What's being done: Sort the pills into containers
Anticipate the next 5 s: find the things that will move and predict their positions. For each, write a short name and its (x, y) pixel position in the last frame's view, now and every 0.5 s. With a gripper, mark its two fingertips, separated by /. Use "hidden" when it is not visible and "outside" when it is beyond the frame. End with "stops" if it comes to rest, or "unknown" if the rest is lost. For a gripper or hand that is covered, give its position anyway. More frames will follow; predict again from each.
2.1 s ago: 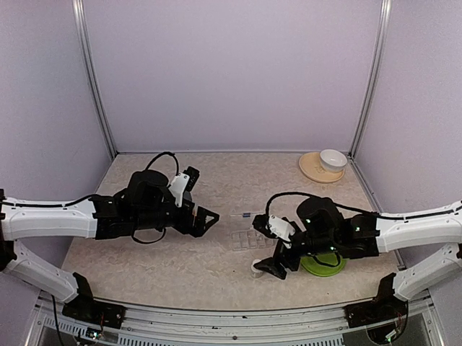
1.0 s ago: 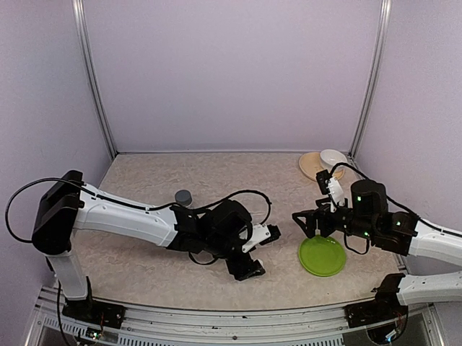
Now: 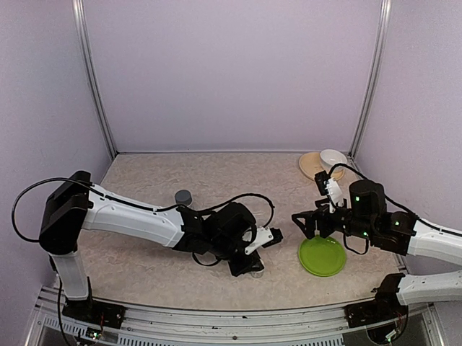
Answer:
white pill bottle: (257, 270) (258, 256) (258, 241) (260, 234) (259, 234) (260, 219) (256, 199) (249, 202) (243, 195) (245, 193) (266, 181)
white bottle cap: (257, 264) (254, 251) (249, 236) (249, 230) (250, 231) (250, 214) (248, 193) (242, 195) (236, 189) (238, 187) (260, 173)
robot's left gripper: (260, 262)/(262, 268) (260, 222)/(262, 230) (250, 227)/(249, 238) (252, 224)/(251, 236) (252, 224)/(252, 236) (252, 209)/(254, 217) (235, 181)/(255, 192) (244, 173)/(254, 187) (250, 179)/(254, 197) (249, 183)/(254, 200) (241, 180)/(246, 200)
robot's right gripper: (293, 217)/(315, 204) (287, 230)/(293, 207) (281, 249)/(265, 226) (271, 247)/(252, 226) (260, 246)/(250, 237) (255, 228)/(252, 220) (251, 207)/(254, 198) (240, 210)/(243, 203) (238, 204)/(240, 197) (238, 202)/(241, 196) (260, 187)/(264, 183)

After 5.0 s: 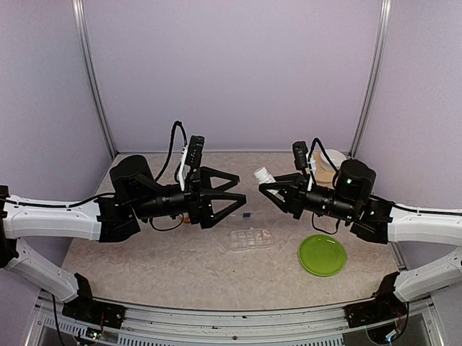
white pill bottle: (267, 180) (263, 192) (261, 197) (261, 197) (264, 199) (269, 201) (274, 203) (278, 206) (280, 210) (280, 214) (277, 223)
white bottle cap: (261, 173) (255, 184) (253, 189) (253, 189) hidden hidden hidden hidden hidden hidden hidden
robot's left gripper: (240, 179)/(246, 199) (245, 176)/(256, 189) (251, 185)/(257, 193) (252, 187)/(255, 190) (241, 174)/(246, 175) (212, 211)/(219, 213) (206, 233)/(212, 235) (205, 240)/(212, 242) (206, 236)/(220, 240) (216, 235)/(230, 241) (225, 238)/(238, 244)
robot's right gripper: (260, 187)/(264, 182) (256, 200)/(258, 194) (253, 205)/(255, 198) (253, 205)/(255, 198) (257, 206)/(260, 199) (267, 211)/(270, 203) (269, 210)/(272, 203) (273, 216)/(276, 209) (274, 215)/(278, 208) (275, 218)/(278, 212) (272, 229)/(276, 223)

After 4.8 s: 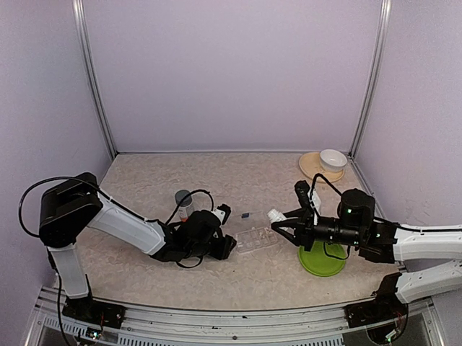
white pill bottle: (278, 218) (276, 232) (268, 235) (264, 239) (261, 242) stops
robot's right gripper: (273, 225)/(276, 219) (270, 238)/(274, 233) (262, 241)/(266, 236) (258, 246)/(262, 241) stops

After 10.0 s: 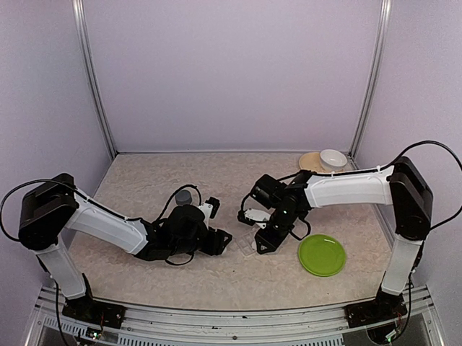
white pill bottle: (260, 244) (259, 244) (259, 244) (259, 243) (262, 239) (270, 230) (282, 215) (295, 200) (300, 195) (299, 197) (296, 201)
robot's left gripper: (216, 232)/(231, 237) (216, 232)/(231, 237) (216, 232)/(231, 237) (216, 232)/(231, 237) (215, 232)/(231, 237) (213, 232)/(230, 237) (208, 237)/(228, 245) (214, 243)/(231, 252) (218, 245)/(230, 252) (219, 246)/(228, 251) (221, 248)/(228, 251)
robot's right gripper: (260, 252)/(265, 246) (261, 252)/(265, 246) (260, 251)/(264, 246) (258, 251)/(263, 245) (259, 246)/(264, 240) (262, 243)/(266, 237) (273, 218)/(278, 211) (292, 198)/(298, 190) (292, 200)/(298, 192) (290, 202)/(296, 194) (288, 205)/(294, 197)

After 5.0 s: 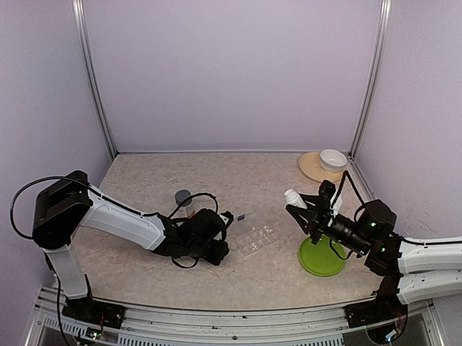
white pill bottle: (296, 201) (289, 207) (277, 207) (270, 203) (267, 204) (266, 204) (266, 203) (266, 203) (268, 201) (269, 203) (266, 206)
white bottle cap: hidden hidden (245, 189) (250, 192) (253, 194) (254, 194) (256, 194) (257, 194) (258, 192) (261, 195) (256, 198)
robot's left gripper: (221, 248)/(228, 251) (230, 222)/(237, 225) (240, 185)/(245, 186) (249, 188)/(252, 189) (252, 191)/(256, 191) (255, 192)/(259, 192) (256, 192)/(260, 191) (258, 193)/(261, 191) (259, 191)/(262, 189) (261, 192)/(263, 193) (262, 197)/(262, 204)
robot's right gripper: (288, 206)/(293, 198) (281, 214)/(285, 205) (268, 214)/(272, 204) (261, 208)/(266, 198) (258, 211)/(262, 201) (257, 209)/(262, 199) (258, 207)/(263, 197) (257, 206)/(264, 196) (257, 204)/(264, 195) (258, 208)/(265, 199) (256, 216)/(260, 207)

